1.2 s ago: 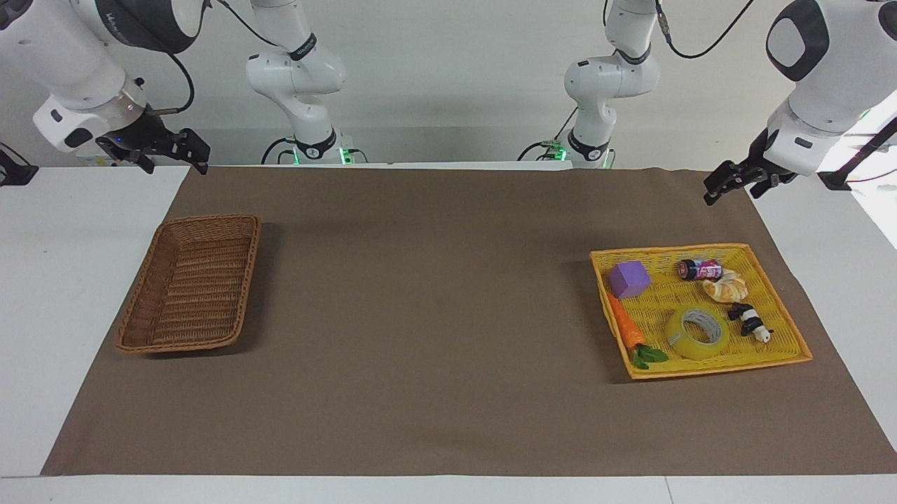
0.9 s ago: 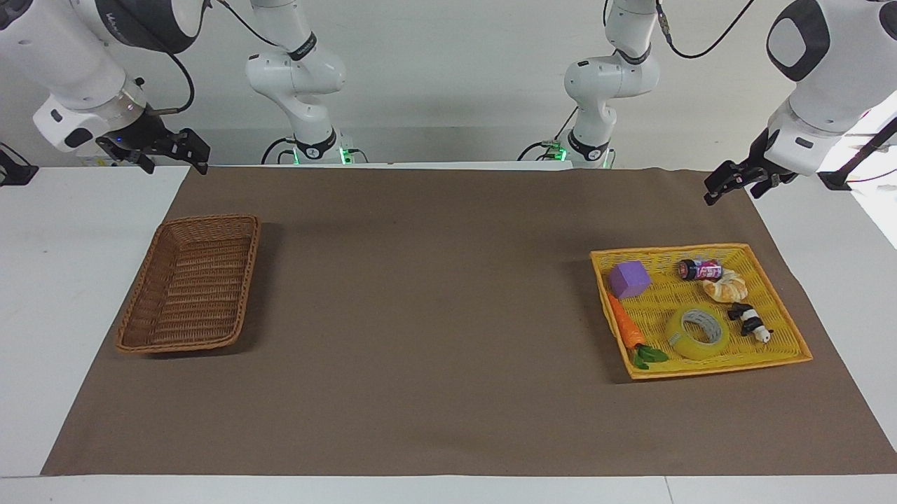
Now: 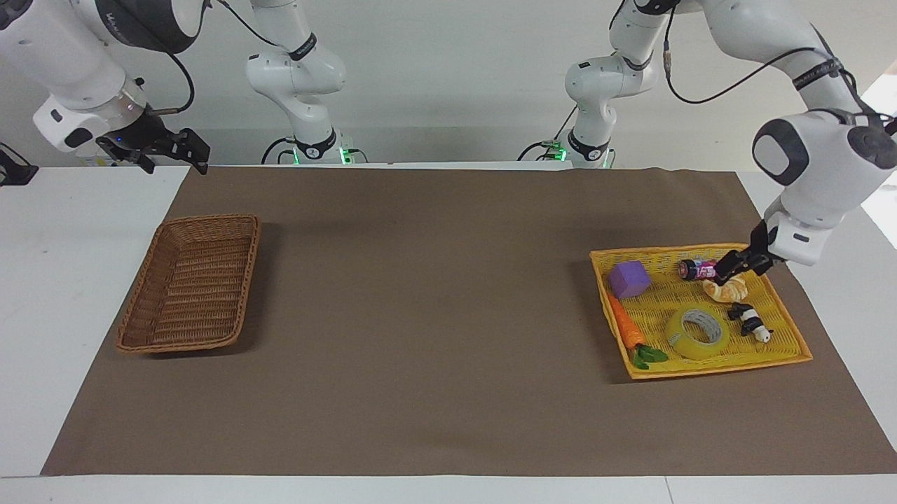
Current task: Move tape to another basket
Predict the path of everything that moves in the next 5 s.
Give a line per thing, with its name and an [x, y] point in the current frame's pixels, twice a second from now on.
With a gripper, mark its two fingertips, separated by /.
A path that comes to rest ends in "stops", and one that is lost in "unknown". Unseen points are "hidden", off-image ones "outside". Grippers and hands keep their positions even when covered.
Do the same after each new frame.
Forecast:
yellow tape roll: [697, 333] [697, 333] [697, 333] [699, 331] [678, 316] [567, 269] [482, 243] [493, 249] stops
robot's left gripper: [721, 283]/[757, 273] [719, 327]/[750, 316] [707, 333]/[735, 324] [710, 333]/[720, 331] [711, 320]/[718, 318] [561, 273]/[569, 272] [495, 250]/[504, 250] [505, 255]/[514, 254] stops
robot's right gripper: [153, 169]/[202, 170] [153, 169]/[202, 170] [153, 169]/[202, 170] [153, 169]/[202, 170] [153, 169]/[202, 170] [153, 169]/[202, 170] [157, 169]/[207, 168] [284, 227]/[315, 208] [419, 270]/[434, 260] [449, 264]/[465, 254] [463, 258]/[481, 248]

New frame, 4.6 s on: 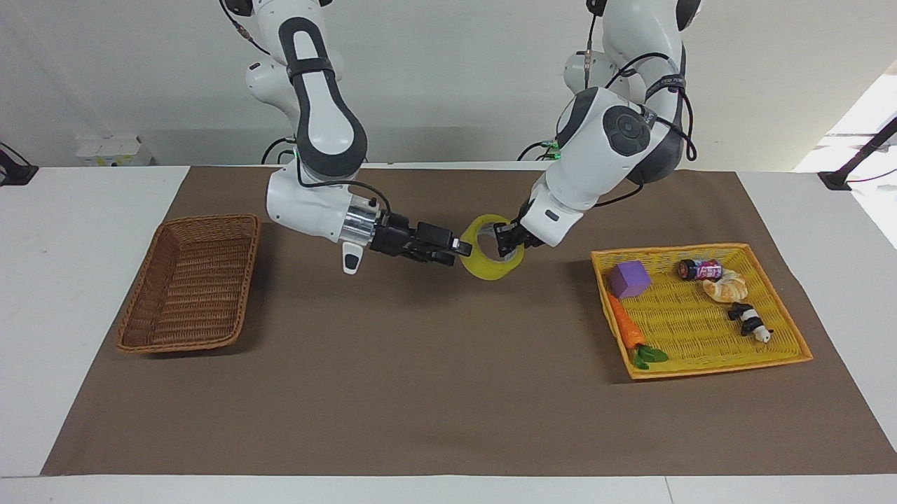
yellow tape roll: [491, 248] [491, 248] [491, 248] [491, 248] [473, 254] [360, 260] [227, 244] [205, 253] [205, 265] [200, 276] [198, 282]
robot's left gripper: [503, 254]/[512, 253] [503, 254]/[512, 253] [503, 254]/[512, 253] [503, 253]/[512, 253] [505, 251]/[533, 248] [664, 221]/[702, 211] [767, 212]/[802, 200] [749, 208]/[787, 199] [753, 179]/[799, 168] [751, 153]/[801, 144] [735, 156]/[783, 149]
robot's right gripper: [453, 261]/[469, 252] [463, 258]/[481, 248] [468, 256]/[487, 244] [476, 253]/[488, 245] [470, 257]/[481, 249] [351, 276]/[361, 268] [202, 244]/[211, 233] [195, 260]/[203, 249] [193, 271]/[201, 261] [174, 281]/[194, 262] [126, 261]/[171, 244]

